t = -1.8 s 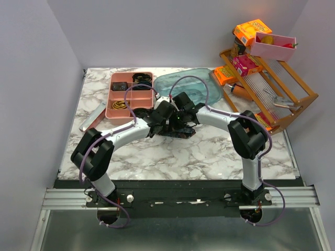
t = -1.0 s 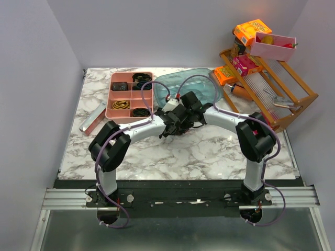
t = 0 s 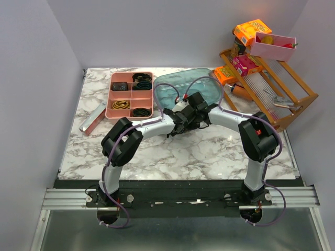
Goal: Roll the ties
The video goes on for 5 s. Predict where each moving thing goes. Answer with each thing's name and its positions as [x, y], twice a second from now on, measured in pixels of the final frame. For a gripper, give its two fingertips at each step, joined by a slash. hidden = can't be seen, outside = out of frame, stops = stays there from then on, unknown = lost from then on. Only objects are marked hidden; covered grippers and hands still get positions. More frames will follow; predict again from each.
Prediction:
dark floral tie: [178, 128] [176, 128] [172, 127] [171, 127] [171, 127] [172, 128] [172, 130] [172, 130] [174, 132] [176, 136] [176, 136]
robot's left gripper: [159, 125]/[168, 129] [159, 126]/[172, 129] [153, 121]/[167, 122] [145, 125]/[158, 122] [148, 126]/[160, 123] [148, 129]/[160, 125] [148, 129]/[160, 125] [148, 129]/[159, 125] [147, 128]/[159, 124] [149, 127]/[156, 124] [159, 137]/[159, 137]
robot's right gripper: [182, 131]/[182, 131] [181, 131]/[181, 131] [169, 119]/[169, 119] [163, 123]/[163, 123] [164, 120]/[164, 120] [165, 121]/[165, 121] [172, 121]/[172, 121] [175, 133]/[175, 133] [177, 142]/[177, 142] [178, 141]/[178, 141] [179, 130]/[179, 130]

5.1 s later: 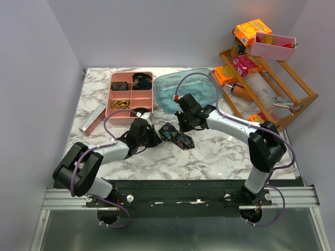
dark floral tie: [176, 136] [178, 136] [179, 135] [179, 135] [179, 134] [179, 134] [179, 136] [188, 139] [191, 138] [189, 136] [185, 137]
robot's left gripper: [161, 140]/[161, 140] [165, 140]/[165, 140] [171, 137]/[171, 137] [171, 139]/[174, 139] [161, 138]/[170, 139] [154, 121]/[165, 121] [155, 121]/[165, 120] [158, 121]/[168, 121] [166, 121]/[172, 121] [172, 120]/[177, 120] [171, 127]/[176, 127]
robot's right gripper: [181, 130]/[181, 130] [186, 141]/[186, 141] [186, 142]/[186, 142] [186, 141]/[186, 141] [184, 138]/[184, 138] [181, 144]/[181, 144] [176, 145]/[176, 145] [189, 148]/[189, 148] [196, 140]/[196, 140] [197, 137]/[197, 137] [189, 132]/[189, 132]

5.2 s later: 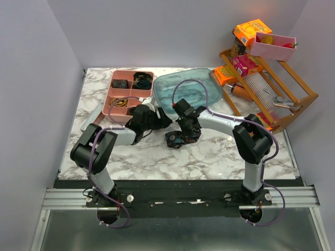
dark floral tie: [182, 138] [180, 141] [180, 142] [180, 142] [181, 142] [180, 141] [180, 137] [178, 136] [174, 135] [170, 133] [163, 130]
robot's left gripper: [162, 122]/[171, 121] [155, 116]/[166, 115] [156, 135]/[166, 133] [158, 142]/[167, 139] [167, 144]/[174, 142] [168, 142]/[172, 141] [168, 137]/[173, 136] [165, 136]/[171, 135] [163, 133]/[169, 133] [158, 130]/[164, 131] [151, 127]/[158, 129]
robot's right gripper: [188, 135]/[188, 135] [185, 136]/[185, 136] [178, 136]/[178, 136] [177, 140]/[177, 140] [177, 140]/[177, 140] [177, 139]/[177, 139] [181, 133]/[181, 133] [183, 139]/[183, 139] [181, 146]/[181, 146] [182, 139]/[182, 139] [193, 133]/[193, 133]

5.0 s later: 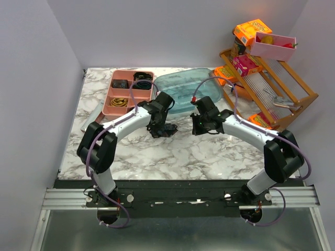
dark floral tie: [163, 130] [160, 127] [161, 124] [161, 125] [159, 124] [159, 124] [159, 124] [160, 126] [169, 131] [177, 136] [177, 136]
robot's left gripper: [151, 127]/[158, 129] [148, 123]/[156, 127] [153, 117]/[160, 122] [161, 118]/[169, 124] [143, 110]/[157, 111] [143, 111]/[155, 108] [142, 110]/[154, 107] [142, 111]/[153, 108] [142, 112]/[153, 109] [143, 117]/[154, 114] [153, 125]/[163, 123]
robot's right gripper: [193, 133]/[193, 133] [196, 131]/[196, 131] [196, 134]/[196, 134] [196, 132]/[196, 132] [183, 132]/[183, 132] [166, 128]/[166, 128] [164, 130]/[164, 130] [168, 135]/[168, 135] [177, 142]/[177, 142] [188, 143]/[188, 143] [181, 130]/[181, 130]

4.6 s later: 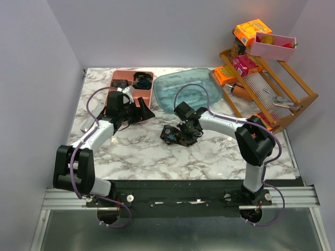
dark floral tie: [177, 136] [177, 136] [177, 136] [177, 137] [177, 137] [176, 136] [173, 134] [168, 131] [167, 129] [180, 129] [180, 129]
robot's left gripper: [143, 118]/[154, 115] [154, 126]/[164, 123] [157, 129]/[167, 127] [159, 136]/[168, 134] [163, 137]/[171, 136] [166, 133]/[170, 132] [162, 129]/[166, 129] [157, 125]/[163, 127] [160, 124]/[165, 127] [170, 123]/[178, 128] [177, 125]/[189, 132]
robot's right gripper: [189, 142]/[189, 142] [179, 130]/[179, 130] [176, 133]/[176, 133] [176, 134]/[176, 134] [176, 135]/[176, 135] [175, 136]/[175, 136] [178, 133]/[178, 133] [188, 129]/[188, 129] [195, 134]/[195, 134] [199, 136]/[199, 136] [200, 136]/[200, 136]

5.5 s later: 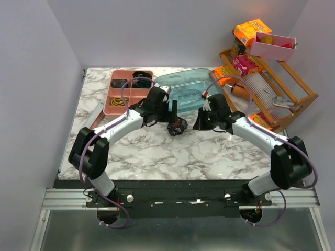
dark floral tie: [177, 127] [177, 127] [177, 127] [178, 127] [180, 127] [181, 127] [182, 127] [179, 120] [165, 99] [151, 78] [143, 72]
robot's left gripper: [162, 118]/[177, 120] [163, 120]/[175, 119] [166, 124]/[177, 123] [169, 127]/[179, 126] [176, 128]/[184, 127] [180, 127]/[185, 127] [182, 128]/[185, 128] [182, 124]/[185, 124] [168, 102]/[171, 102] [148, 79]/[152, 78] [138, 81]/[143, 81]
robot's right gripper: [193, 128]/[193, 128] [182, 125]/[182, 125] [182, 128]/[182, 128] [185, 130]/[185, 130] [185, 132]/[185, 132] [186, 134]/[186, 134] [187, 134]/[187, 134] [188, 121]/[188, 121] [189, 117]/[191, 116] [180, 111]/[183, 110] [170, 101]/[172, 101]

